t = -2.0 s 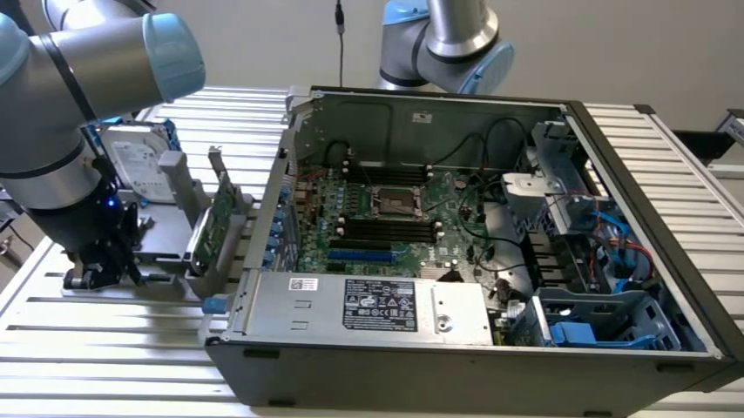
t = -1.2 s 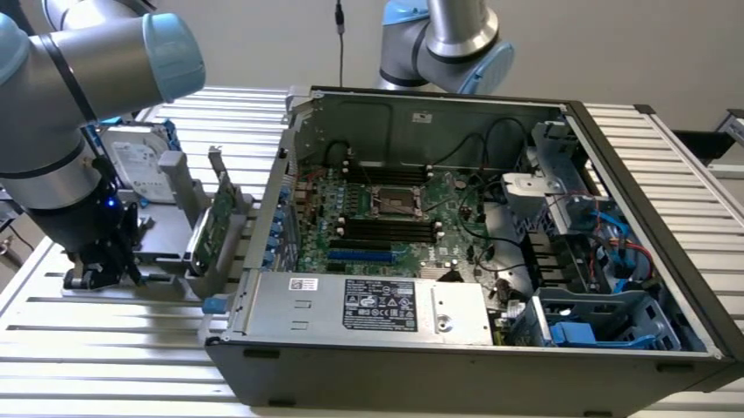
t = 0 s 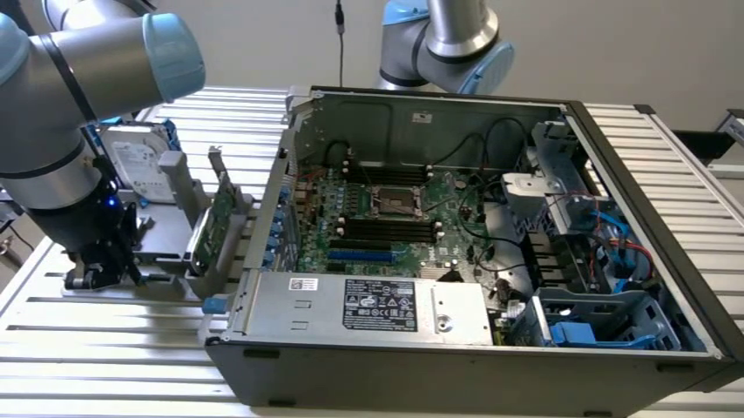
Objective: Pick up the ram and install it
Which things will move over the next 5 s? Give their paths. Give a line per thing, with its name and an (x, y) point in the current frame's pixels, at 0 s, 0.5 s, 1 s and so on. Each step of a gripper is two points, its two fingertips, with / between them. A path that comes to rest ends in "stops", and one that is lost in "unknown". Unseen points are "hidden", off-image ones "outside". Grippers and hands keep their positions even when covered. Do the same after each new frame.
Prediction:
green RAM stick: (124, 279) (124, 279) (123, 279) (119, 275) (113, 268) (107, 259) (101, 249) (99, 238) (99, 225) (101, 214) (108, 205)
gripper: (130, 282)/(129, 284) (130, 282)/(129, 284) (130, 281)/(129, 283) (127, 278)/(126, 280) (123, 272)/(122, 274) (116, 261)/(115, 264) (109, 250)/(108, 252) (108, 238)/(107, 240) (111, 225)/(110, 227) (115, 212)/(114, 215) (122, 201)/(121, 204)

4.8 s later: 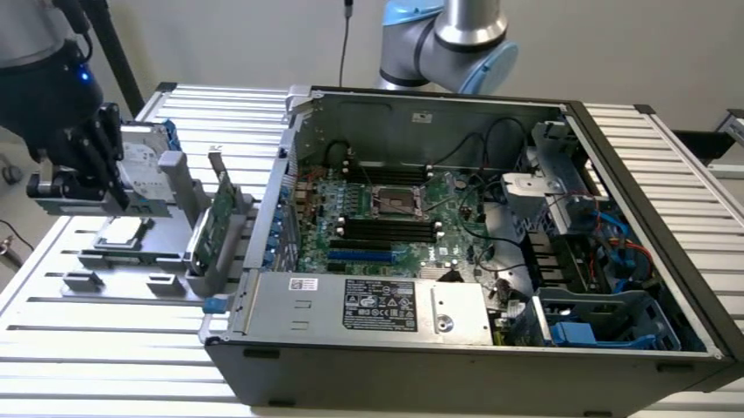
green RAM stick: (102, 207) (115, 202) (127, 198) (137, 195) (152, 188) (169, 181) (189, 176) (210, 174) (232, 173) (255, 173) (275, 174)
gripper: (119, 205)/(118, 208) (130, 199)/(129, 201) (144, 196)/(143, 198) (157, 191)/(157, 193) (171, 184)/(170, 186) (187, 177)/(186, 179) (207, 172)/(206, 174) (229, 169)/(228, 171) (251, 169)/(251, 171) (274, 170)/(274, 172) (296, 170)/(296, 173)

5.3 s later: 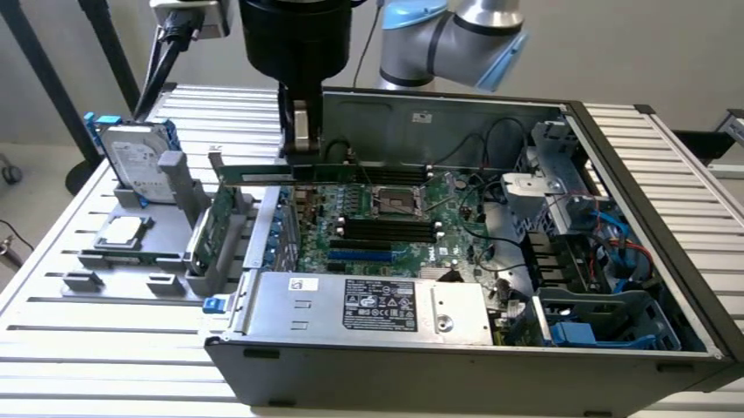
green RAM stick: (287, 174) (314, 175) (338, 175) (359, 173) (367, 164) (372, 157) (377, 152) (383, 154) (389, 155) stops
gripper: (310, 171)/(310, 173) (332, 172)/(332, 174) (355, 172)/(355, 175) (376, 171)/(376, 174) (383, 163)/(384, 165) (387, 154)/(387, 156) (390, 151)/(391, 152) (396, 151)/(396, 153) (404, 154)/(404, 156) (410, 159)/(410, 161) (411, 161)/(412, 163)

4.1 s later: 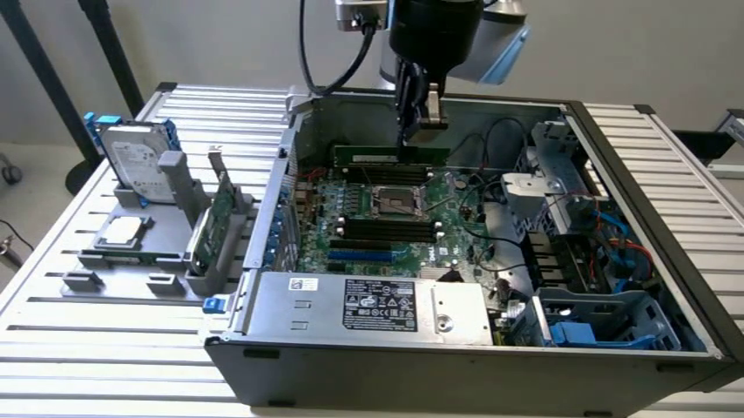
green RAM stick: (391, 156) (393, 156) (394, 156) (396, 157) (398, 158) (398, 163) (398, 167) (399, 171) (398, 176) (398, 182) (398, 188)
gripper: (405, 155)/(406, 157) (410, 160)/(411, 162) (411, 161)/(412, 163) (411, 158)/(411, 160) (411, 158)/(411, 160) (411, 162)/(412, 164) (412, 167)/(412, 169) (411, 172)/(412, 174) (411, 177)/(411, 179) (410, 183)/(410, 185) (409, 188)/(409, 190)

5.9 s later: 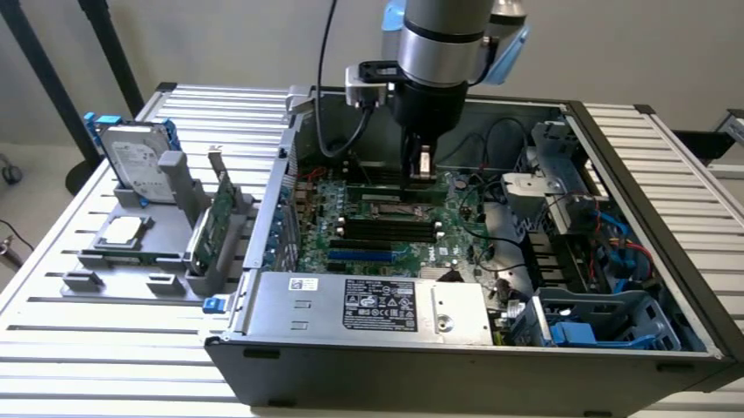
green RAM stick: (396, 197) (396, 200) (395, 203) (394, 208) (392, 213) (392, 218) stops
gripper: (408, 197)/(408, 199) (407, 201)/(407, 202) (406, 204)/(406, 205) (405, 209)/(405, 210) (403, 213)/(404, 215) (402, 218)/(403, 220) stops

